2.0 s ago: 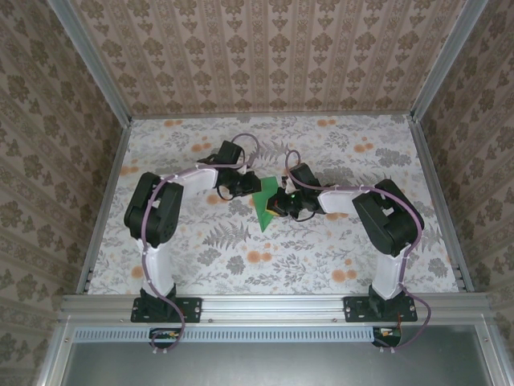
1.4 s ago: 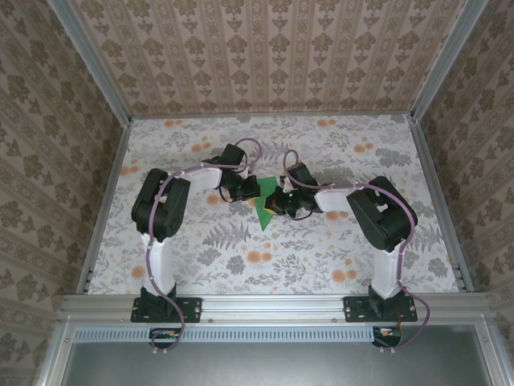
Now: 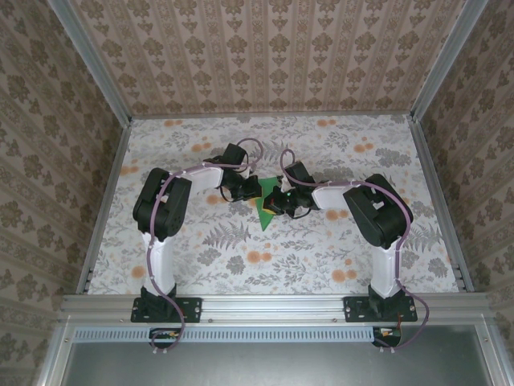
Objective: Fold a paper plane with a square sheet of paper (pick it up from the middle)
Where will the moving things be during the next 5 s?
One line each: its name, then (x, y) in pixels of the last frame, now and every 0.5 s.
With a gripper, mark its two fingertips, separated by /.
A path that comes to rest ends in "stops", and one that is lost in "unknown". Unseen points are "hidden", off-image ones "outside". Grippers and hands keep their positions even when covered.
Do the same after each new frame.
robot's left gripper: (259, 198)/(260, 197) (259, 198)/(260, 197) (259, 198)/(260, 197) (259, 198)/(260, 197) (259, 198)/(260, 197) (259, 198)/(260, 197) (247, 193)/(251, 192) (243, 190)/(244, 189) (260, 200)/(261, 200) (260, 206)/(260, 206) (259, 208)/(259, 208)

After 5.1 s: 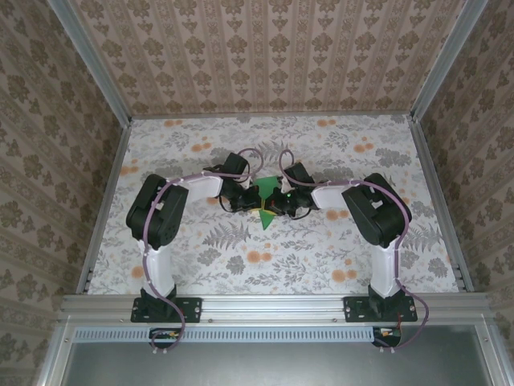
robot's left gripper: (259, 209)/(259, 208) (259, 208)/(259, 208) (259, 207)/(259, 207) (263, 199)/(263, 199) (271, 214)/(271, 213) (268, 219)/(269, 219) (267, 223)/(267, 223) (258, 230)/(258, 229) (267, 214)/(267, 214) (263, 222)/(263, 222) (263, 222)/(263, 222)
robot's right gripper: (264, 210)/(265, 210) (272, 204)/(272, 204) (274, 207)/(274, 207) (275, 207)/(275, 207) (275, 207)/(275, 207) (275, 207)/(275, 207) (275, 207)/(275, 207) (275, 207)/(275, 207) (276, 208)/(276, 208) (276, 207)/(276, 207) (269, 214)/(270, 214)

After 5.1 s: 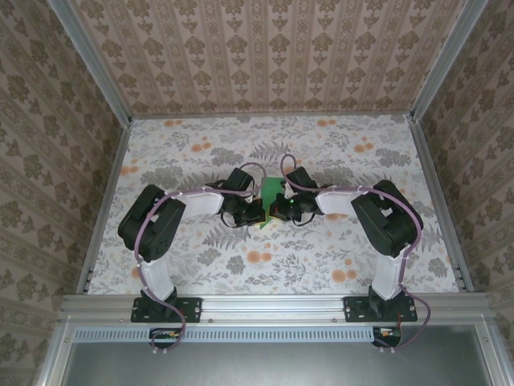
robot's left gripper: (263, 222)/(263, 222) (263, 222)/(263, 222) (263, 222)/(263, 222) (262, 223)/(263, 223) (260, 228)/(260, 228) (261, 213)/(262, 212) (266, 203)/(267, 202) (263, 202)/(264, 202) (262, 201)/(263, 201) (258, 202)/(259, 202) (256, 204)/(256, 204)
robot's right gripper: (270, 215)/(270, 215) (282, 207)/(282, 207) (293, 197)/(293, 197) (275, 210)/(276, 210) (276, 209)/(276, 209) (278, 204)/(281, 205) (287, 199)/(295, 204) (284, 200)/(292, 205) (278, 199)/(284, 204) (279, 199)/(286, 204) (276, 201)/(282, 206)

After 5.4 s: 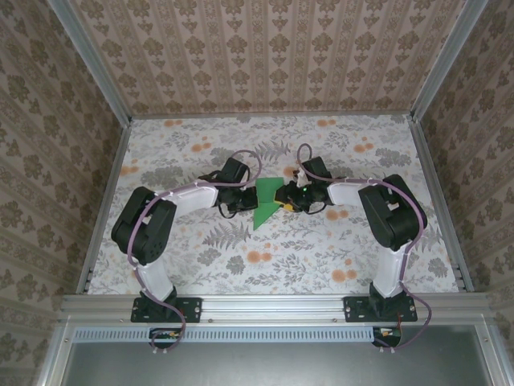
green folded paper: (267, 199) (263, 199) (259, 199) (269, 198) (279, 198) (286, 199) (287, 200) (287, 199) (290, 202) (295, 205) (296, 206)
robot's left gripper: (254, 206)/(255, 205) (253, 205)/(253, 204) (251, 206)/(252, 206) (235, 185)/(247, 181) (236, 183)/(258, 184) (259, 191)/(278, 204) (273, 197)/(283, 208) (277, 202)/(281, 208) (279, 203)/(281, 206) (280, 207)/(281, 208) (285, 209)/(285, 209)
robot's right gripper: (274, 201)/(280, 206) (267, 202)/(271, 206) (266, 201)/(267, 202) (277, 189)/(278, 189) (285, 185)/(286, 185) (290, 194)/(290, 194) (291, 192)/(291, 193) (289, 194)/(290, 194) (288, 192)/(293, 197) (291, 186)/(302, 197) (301, 195)/(314, 206)

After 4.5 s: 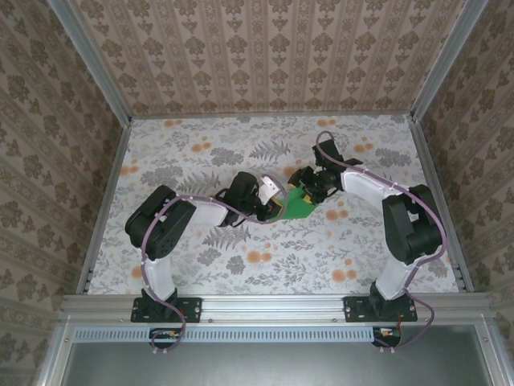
robot's left gripper: (280, 206)/(281, 208) (285, 209)/(285, 209) (289, 210)/(289, 210) (292, 213)/(292, 213) (292, 213)/(293, 213) (294, 210)/(297, 209) (290, 210)/(293, 210) (284, 205)/(287, 205) (293, 209)/(294, 209) (292, 212)/(292, 212) (290, 214)/(291, 214)
robot's right gripper: (291, 186)/(302, 197) (301, 195)/(314, 206) (299, 200)/(308, 208) stops

